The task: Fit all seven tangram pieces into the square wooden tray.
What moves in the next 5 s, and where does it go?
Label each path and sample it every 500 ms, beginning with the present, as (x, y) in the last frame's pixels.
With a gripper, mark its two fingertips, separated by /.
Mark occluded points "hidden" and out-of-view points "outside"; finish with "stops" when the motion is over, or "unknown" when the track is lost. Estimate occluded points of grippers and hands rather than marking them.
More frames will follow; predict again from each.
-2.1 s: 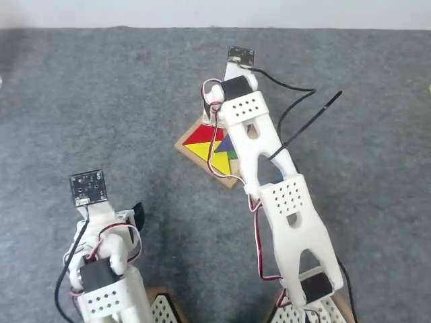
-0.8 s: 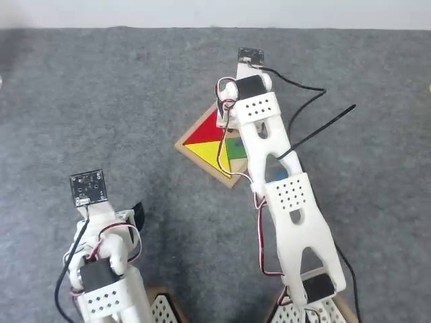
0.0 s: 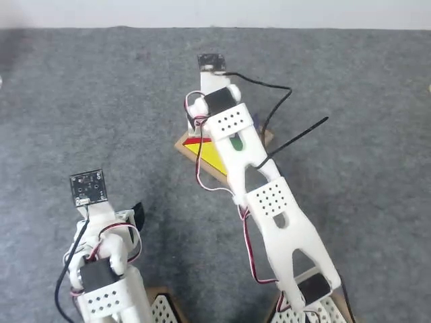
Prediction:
right gripper: (219, 136)/(230, 135) (230, 131)/(240, 131) (237, 134)/(248, 134) (237, 134)/(248, 133) (240, 133)/(250, 132) (243, 133)/(253, 131) (243, 133)/(253, 130) (234, 133)/(244, 130) (237, 133)/(248, 130) (240, 122)/(250, 119) (245, 121)/(255, 118)

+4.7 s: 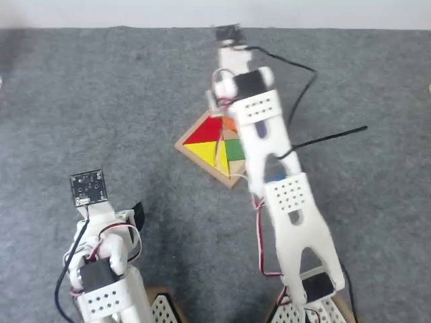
small blue triangle piece: (281, 184) (281, 184) (281, 184) (281, 184) (281, 184) (281, 184) (281, 184) (281, 184) (281, 185) (270, 179) (241, 165)
right gripper: (240, 114)/(251, 112) (249, 125)/(259, 123) (254, 124)/(264, 122) (257, 129)/(269, 126) (263, 170)/(279, 165) (263, 186)/(284, 179) (264, 189)/(284, 182) (267, 188)/(286, 181) (270, 187)/(287, 180) (261, 178)/(277, 175) (235, 160)/(250, 163)

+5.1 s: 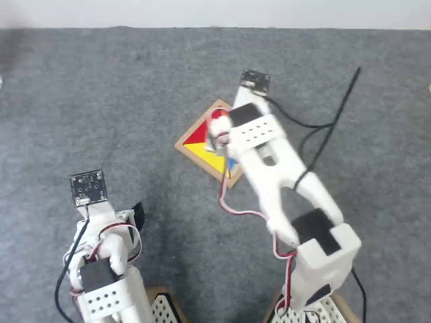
small blue triangle piece: (235, 162) (228, 164) (227, 165) (230, 165) (232, 166) (231, 165) (232, 163) (235, 163) stops
right gripper: (230, 156)/(245, 161) (224, 157)/(238, 164) (223, 157)/(237, 165) (226, 157)/(239, 165) (227, 155)/(241, 162) (224, 153)/(237, 158) (224, 152)/(236, 157) (228, 152)/(239, 156) (225, 153)/(236, 158) (225, 150)/(236, 154) (230, 151)/(241, 154)

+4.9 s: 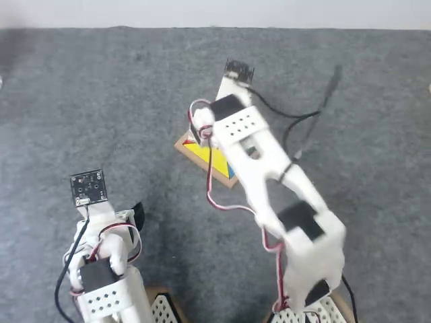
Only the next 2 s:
right gripper: (226, 147)/(236, 151) (250, 163)/(261, 162) (275, 188)/(285, 186) (307, 184)/(315, 185) (309, 195)/(317, 196)

